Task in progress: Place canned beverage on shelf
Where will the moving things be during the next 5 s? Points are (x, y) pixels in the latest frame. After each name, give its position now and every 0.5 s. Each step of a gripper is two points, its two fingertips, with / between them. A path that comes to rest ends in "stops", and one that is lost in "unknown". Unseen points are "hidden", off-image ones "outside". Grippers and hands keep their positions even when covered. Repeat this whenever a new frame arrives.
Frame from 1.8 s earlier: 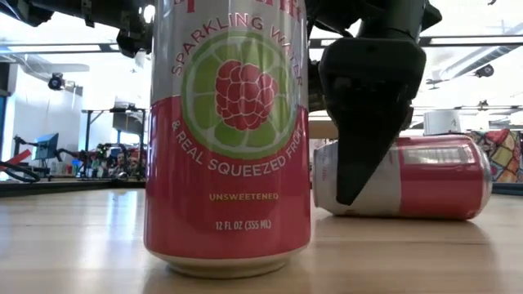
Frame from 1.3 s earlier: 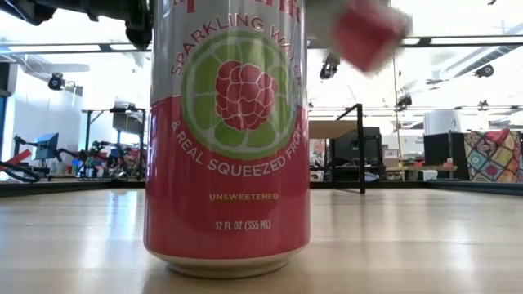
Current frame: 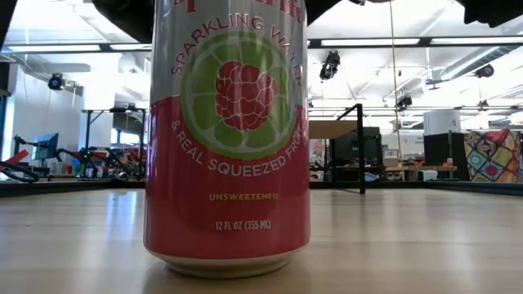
pink and white sparkling water can: hidden hidden (362, 0) (362, 2) (357, 9) (341, 20) (337, 23) (342, 14) (326, 39) (305, 87) (300, 104)
robot's left gripper: outside outside (399, 0)/outside outside (362, 58)/(386, 37) (339, 68)/(367, 54) (339, 67)/(367, 52) (329, 68)/(354, 54) (266, 53)/(280, 37) (228, 60)/(241, 46) (227, 66)/(241, 57)
robot's right gripper: outside outside outside outside outside (319, 12)/(325, 43) (321, 9)/(326, 36) outside/(335, 22) (319, 35)/(318, 51) (298, 79)/(296, 92) (298, 99)/(296, 110)

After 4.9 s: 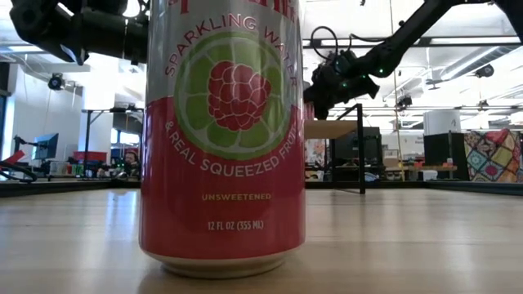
robot's left gripper: (227, 66)/(241, 56) (227, 68)/(242, 61) (227, 71)/(242, 64) (227, 71)/(242, 65) (236, 71)/(252, 66) (234, 72)/(250, 68) stops
robot's right gripper: (297, 99)/(296, 110) (298, 98)/(295, 107) (296, 101)/(293, 110) (298, 95)/(299, 106) (309, 82)/(310, 94) (302, 95)/(303, 103) (294, 91)/(292, 99) (294, 95)/(292, 103) (296, 93)/(294, 102) (304, 81)/(303, 91) (308, 83)/(311, 91)

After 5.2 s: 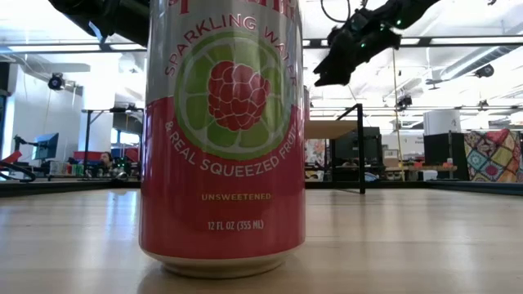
pink and white sparkling water can: (224, 119) (224, 119) (224, 119) (227, 119) (230, 119) (233, 119) (264, 121) (248, 127) (248, 129) (270, 127) (281, 126)
robot's left gripper: (232, 71)/(248, 70) (234, 64)/(251, 60) (239, 34)/(253, 19) (224, 29)/(230, 2) (203, 15)/outside outside (201, 21)/outside (199, 6)/outside (206, 16)/outside (216, 36)/(231, 10) (222, 43)/(241, 22)
robot's right gripper: (316, 73)/(317, 83) (328, 52)/(325, 70) (353, 26)/(339, 55) outside/(354, 47) (378, 6)/(299, 75) outside/(215, 80) (257, 18)/(214, 95) (212, 104)/(227, 135) (232, 57)/(233, 99) (269, 58)/(248, 108) (272, 31)/(248, 96)

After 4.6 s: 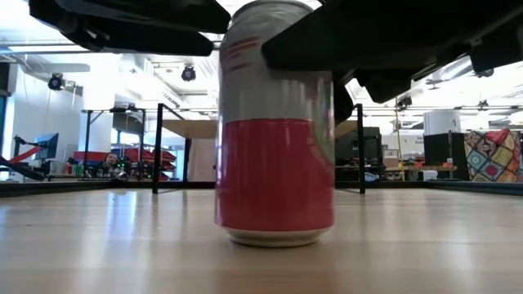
pink and white sparkling water can: (275, 127) (283, 126) (290, 125) (297, 124) (288, 123) (292, 122) (294, 122) (294, 121) (293, 120) (286, 119) (285, 119)
robot's left gripper: (218, 38)/(234, 13) (221, 43)/(240, 24) (212, 33)/(227, 10) (221, 46)/(231, 14) (230, 48)/(243, 15) (232, 54)/(250, 32) (221, 70)/(237, 56) (206, 81)/(219, 71) (205, 81)/(218, 73) (201, 84)/(215, 79) (198, 90)/(212, 85)
robot's right gripper: (270, 54)/(248, 108) (275, 12)/(249, 80) outside/(307, 49) (337, 99)/(318, 124) (322, 117)/(308, 142) (348, 107)/(323, 141) (363, 80)/(329, 125) (372, 20)/(318, 95) outside/(298, 69) (317, 19)/(263, 106) (311, 19)/(249, 103)

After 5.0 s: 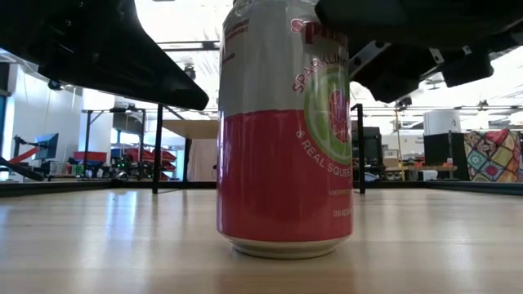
pink and white sparkling water can: (285, 119) (286, 119) (299, 120) (312, 47) (318, 47) (315, 83) (298, 98) (302, 100) stops
robot's left gripper: (198, 90)/(212, 85) (198, 90)/(211, 85) (196, 92)/(209, 88) (190, 100)/(204, 96) (192, 98)/(209, 94) (195, 100)/(213, 97) (194, 113)/(213, 116) (193, 115)/(210, 118) (194, 106)/(213, 109) (178, 9)/outside outside
robot's right gripper: (311, 19)/(249, 103) (306, 20)/(247, 93) (291, 32)/(256, 94) outside/(296, 33) (317, 14)/(320, 30) (310, 65)/(316, 75) (293, 85)/(300, 94) (297, 88)/(305, 98) (301, 74)/(308, 88) (333, 43)/(340, 63) (364, 32)/(358, 65)

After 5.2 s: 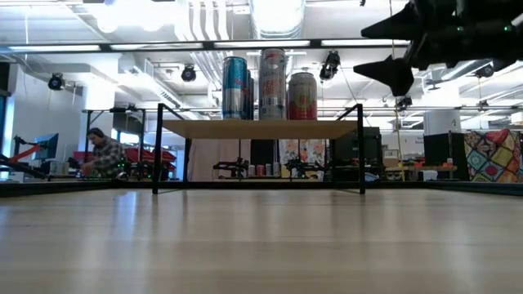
robot's left gripper: outside outside outside outside (83, 5)/outside outside outside outside outside outside outside
robot's right gripper: (361, 35)/(354, 67) (342, 29)/(334, 64) (323, 28)/(314, 63) (322, 22)/(312, 60) (328, 29)/(315, 66) (333, 33)/(319, 72) stops

